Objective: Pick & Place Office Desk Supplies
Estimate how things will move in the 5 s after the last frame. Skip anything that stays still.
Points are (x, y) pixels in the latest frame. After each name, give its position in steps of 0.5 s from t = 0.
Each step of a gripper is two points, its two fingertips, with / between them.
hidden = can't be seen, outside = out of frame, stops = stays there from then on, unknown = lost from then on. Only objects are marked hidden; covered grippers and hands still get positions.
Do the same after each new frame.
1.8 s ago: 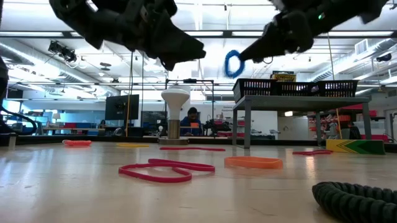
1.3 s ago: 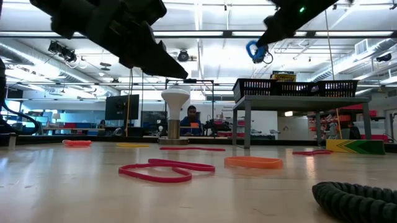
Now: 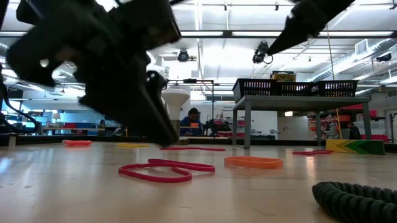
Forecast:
red rubber band: (166, 170) (169, 172) (173, 170) (173, 158) (189, 135) (225, 118) (231, 127) (233, 122) (246, 90) (274, 33) (303, 40)
robot's left gripper: (175, 136)/(169, 137) (173, 161)/(162, 168) (177, 172)/(166, 180) (168, 146)/(167, 146) (196, 107)/(196, 107) (223, 106)/(223, 106) (231, 108)/(231, 108) (229, 112)/(230, 112) (220, 85)/(225, 85) (226, 82)/(230, 82) (190, 91)/(190, 91)
robot's right gripper: (267, 55)/(267, 55) (274, 52)/(274, 51) (273, 51)/(273, 50) (275, 52)/(275, 52) (275, 78)/(274, 78) (251, 98)/(249, 96) (232, 121)/(231, 116) (236, 117)/(236, 117) (246, 71)/(246, 71) (276, 27)/(276, 27) (306, 29)/(306, 29)

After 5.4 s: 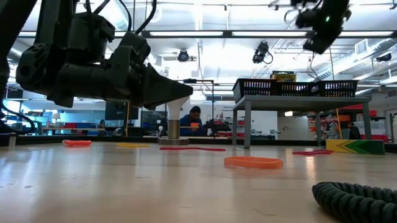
orange rubber band: (253, 162) (253, 162) (253, 162) (253, 162) (253, 162) (253, 162) (253, 162) (254, 162) (270, 129) (296, 81) (307, 81)
robot's left gripper: (191, 90)/(191, 90) (191, 92)/(191, 91) (193, 91)/(193, 90) (196, 88)/(196, 88) (171, 102)/(171, 102) (180, 111)/(180, 111) (177, 131)/(177, 131) (178, 130)/(178, 130) (178, 130)/(178, 130) (182, 125)/(182, 125) (187, 117)/(187, 117)
robot's right gripper: (320, 53)/(320, 53) (326, 71)/(328, 67) (325, 68)/(330, 64) (295, 55)/(295, 55) (296, 61)/(296, 61) (305, 90)/(298, 91) (303, 141)/(277, 131) (279, 169)/(267, 164) (285, 128)/(284, 128) (312, 43)/(312, 43) (324, 62)/(324, 62)

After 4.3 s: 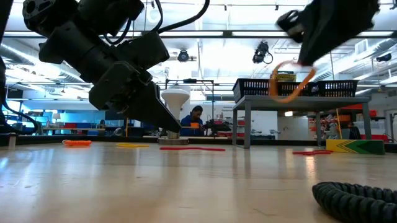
orange rubber band: (292, 82) (303, 81) (314, 80) (326, 79) hidden hidden hidden hidden hidden hidden hidden
robot's left gripper: (179, 129)/(179, 129) (185, 120)/(185, 120) (188, 116)/(188, 116) (189, 115)/(189, 115) (189, 115)/(189, 115) (193, 109)/(193, 109) (215, 62)/(215, 62) (218, 58)/(218, 58) (173, 106)/(173, 106) (138, 109)/(137, 109) (189, 121)/(191, 121)
robot's right gripper: (300, 68)/(300, 68) (322, 54)/(322, 54) (327, 70)/(327, 70) (329, 73)/(329, 73) (327, 75)/(327, 75) (321, 83)/(324, 81) (318, 73)/(320, 72) (297, 72)/(297, 72) (304, 49)/(304, 49) (319, 63)/(319, 63) (312, 77)/(312, 77)

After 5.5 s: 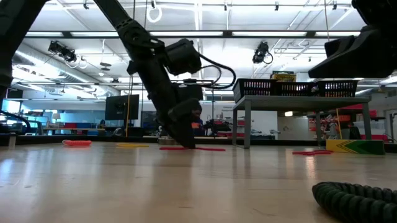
red rubber band: (192, 149) (209, 141) (227, 134) (244, 127) (258, 135) (289, 94) (313, 60) (321, 64) (322, 75) (322, 82) hidden
robot's left gripper: (187, 147)/(192, 148) (189, 143)/(189, 143) (226, 103)/(226, 103) (250, 102)/(251, 102) (242, 95)/(243, 95) (213, 84)/(214, 85) (208, 88)/(207, 89) (193, 104)/(192, 104) (190, 106)/(189, 106) stops
robot's right gripper: (311, 73)/(310, 73) (311, 73)/(310, 73) (292, 90)/(289, 91) (251, 116)/(252, 117) (252, 112)/(252, 112) (269, 59)/(269, 59) (298, 24)/(298, 24) (311, 45)/(311, 45) (312, 68)/(314, 67) (313, 81)/(321, 76) (314, 70)/(318, 69)

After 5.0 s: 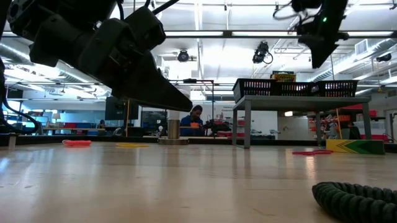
robot's left gripper: (190, 107)/(189, 104) (196, 101)/(195, 98) (145, 108)/(144, 107) outside outside outside outside outside (11, 105)/outside outside outside
robot's right gripper: (314, 70)/(318, 69) (302, 65)/(302, 65) (307, 72)/(307, 72) (313, 74)/(313, 74) stops

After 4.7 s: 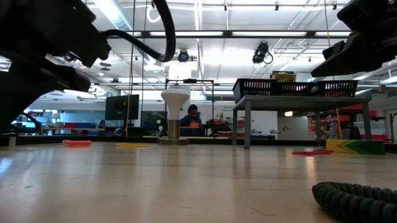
yellow and green crayon box: hidden (5, 156) (19, 155) (30, 155) (30, 155) (28, 155) (26, 156) (60, 149) (135, 126) (188, 108) (198, 116)
robot's left gripper: outside outside (126, 105)/(126, 105) (72, 109)/(59, 103) (85, 134)/(59, 123) (73, 148)/(45, 136) (59, 151)/(47, 147) (94, 131)/(94, 130) (160, 105)/(160, 105) (192, 77)/(192, 77) (200, 88)/(200, 88)
robot's right gripper: (313, 73)/(313, 73) (312, 71)/(312, 71) (311, 68)/(311, 68) (312, 69)/(311, 69) (311, 69)/(311, 69) (312, 70)/(311, 70) (312, 69)/(311, 69) (311, 69)/(311, 69) (312, 69)/(311, 69) (298, 86)/(298, 86) (252, 100)/(255, 107)

